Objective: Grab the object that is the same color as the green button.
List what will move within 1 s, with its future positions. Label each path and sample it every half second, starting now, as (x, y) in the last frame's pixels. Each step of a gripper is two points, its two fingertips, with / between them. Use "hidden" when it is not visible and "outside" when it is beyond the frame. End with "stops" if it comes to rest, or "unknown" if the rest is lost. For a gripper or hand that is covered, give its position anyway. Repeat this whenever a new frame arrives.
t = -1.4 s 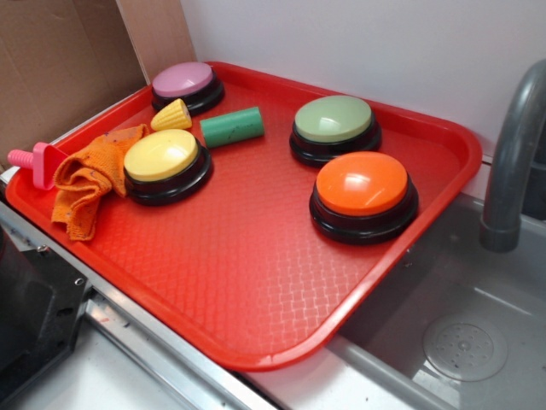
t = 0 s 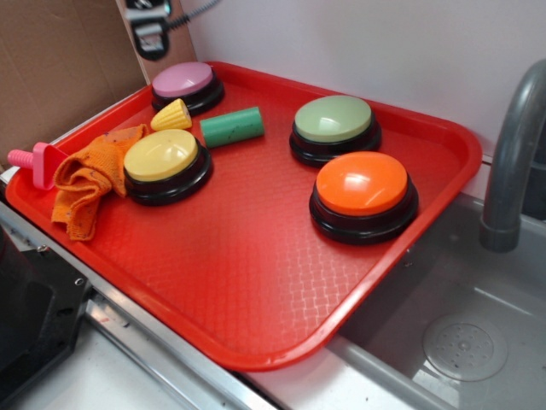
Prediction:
robot's right gripper: (164, 23)/(166, 52) (216, 78)/(222, 108) (238, 119)/(245, 144)

